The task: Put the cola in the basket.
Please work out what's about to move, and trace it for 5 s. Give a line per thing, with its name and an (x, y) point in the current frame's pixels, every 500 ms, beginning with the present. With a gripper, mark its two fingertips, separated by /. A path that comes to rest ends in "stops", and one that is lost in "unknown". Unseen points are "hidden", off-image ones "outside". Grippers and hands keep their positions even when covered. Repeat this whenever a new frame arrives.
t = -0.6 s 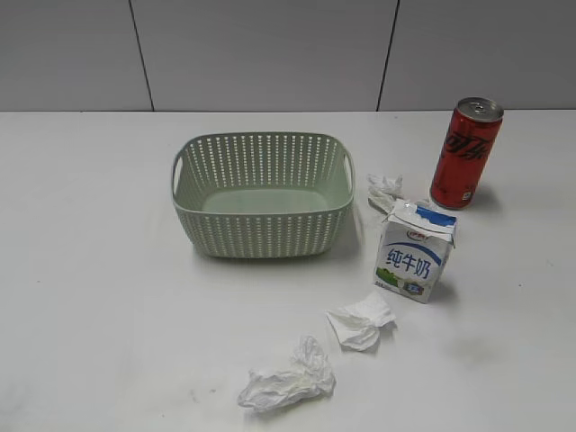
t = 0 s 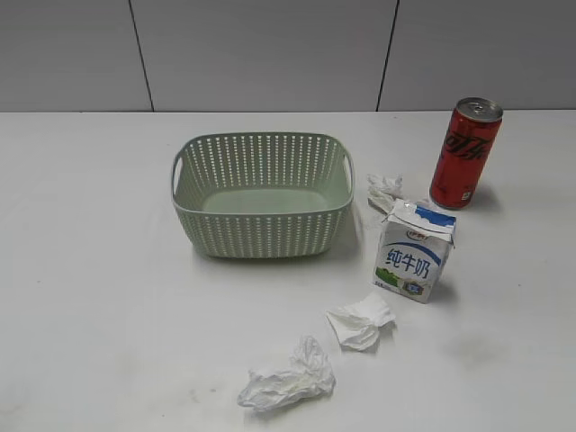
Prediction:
red cola can: (465, 153) (465, 153) (465, 153) (465, 153) (465, 153) (465, 153) (465, 153) (465, 153) (479, 145) (508, 80) (370, 72)
robot's right gripper: outside outside outside outside (472, 88)/(526, 84) (446, 112)/(502, 110) (440, 136)/(493, 135) (443, 144)/(489, 143) (453, 142)/(494, 140) (493, 55)/(542, 50) (343, 50)/(389, 39)

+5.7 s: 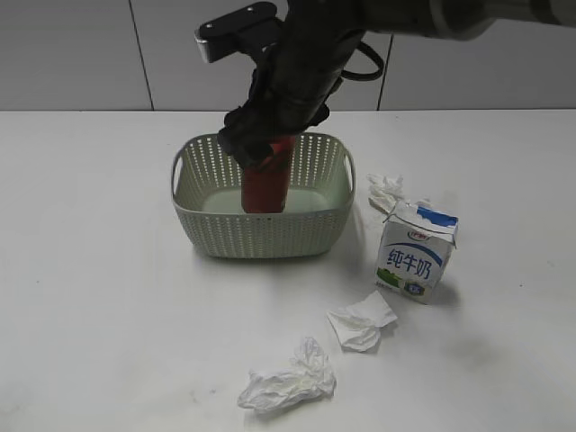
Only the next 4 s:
red cola can: (268, 162) (273, 174) stops
robot's right gripper: (241, 159)/(276, 140) (247, 176)/(279, 154) (238, 161)/(279, 134) (252, 90)/(299, 67) (470, 27)/(526, 22) outside outside outside outside

